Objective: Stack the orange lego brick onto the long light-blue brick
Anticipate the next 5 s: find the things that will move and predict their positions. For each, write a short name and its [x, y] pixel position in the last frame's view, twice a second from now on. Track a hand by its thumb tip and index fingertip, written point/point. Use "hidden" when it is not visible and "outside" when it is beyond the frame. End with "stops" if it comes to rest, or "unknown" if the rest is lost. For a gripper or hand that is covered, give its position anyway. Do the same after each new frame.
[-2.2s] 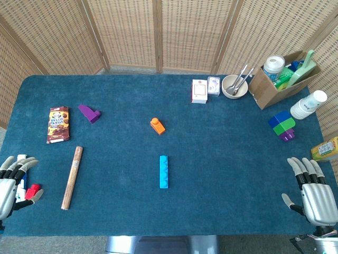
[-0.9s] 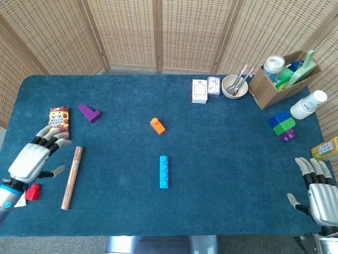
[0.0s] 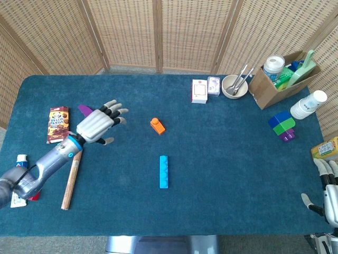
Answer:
orange lego brick: [157, 126] [157, 126] [157, 126] [157, 126] [157, 126] [157, 126] [156, 126] [157, 130] [154, 146] [156, 160] [162, 161]
left robot hand: [113, 139]/[126, 122] [132, 134]/[146, 119] [143, 130]/[157, 116] [150, 129]/[164, 115] [151, 131]/[164, 117] [151, 130]/[162, 119] [150, 130]/[159, 120] [151, 133]/[160, 124] [148, 147]/[158, 139] [150, 160]/[162, 154] [156, 161]/[168, 157]
right robot hand: [302, 194]/[314, 159] [313, 194]/[329, 160] [320, 196]/[337, 162] [324, 196]/[337, 162] [324, 195]/[337, 161] [327, 197]/[337, 163] [330, 198]/[337, 164] [322, 195]/[337, 161] [318, 195]/[336, 161] [315, 195]/[334, 161] [320, 196]/[337, 162]

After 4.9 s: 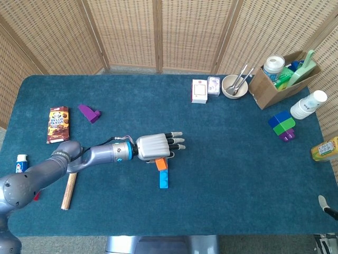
left robot hand: [155, 161]/[168, 157] [158, 161]/[170, 158] [159, 161]/[171, 158] [159, 162]/[171, 159] [160, 162]/[172, 159] [161, 162]/[173, 160] [160, 164]/[172, 161] [160, 164]/[172, 161] [160, 164]/[173, 162] [160, 163]/[179, 160] [160, 160]/[188, 153]
right robot hand: [320, 196]/[337, 162] [321, 196]/[337, 162] [322, 196]/[337, 162] [322, 196]/[337, 162] [323, 197]/[337, 163] [324, 198]/[337, 164] [325, 198]/[337, 164] [326, 199]/[337, 165] stops

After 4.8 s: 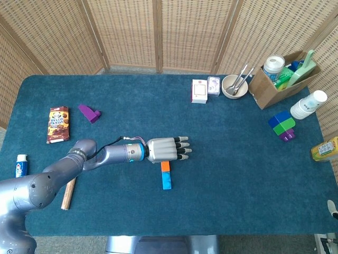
left robot hand: [160, 161]/[188, 157] [160, 159]/[188, 147] [166, 165]/[187, 144] [174, 173]/[188, 148] [176, 174]/[188, 150] [176, 175]/[187, 152] [176, 177]/[187, 153] [175, 177]/[187, 153] [175, 178]/[186, 154] [172, 169]/[183, 143] [138, 161]/[144, 130]
right robot hand: [329, 201]/[337, 167] [327, 200]/[337, 166] [325, 200]/[337, 166] [327, 202]/[337, 168] [330, 203]/[337, 169] [330, 203]/[337, 169] [331, 203]/[337, 169] [331, 204]/[337, 170] [332, 204]/[337, 170] [328, 199]/[337, 165] [319, 190]/[333, 156]

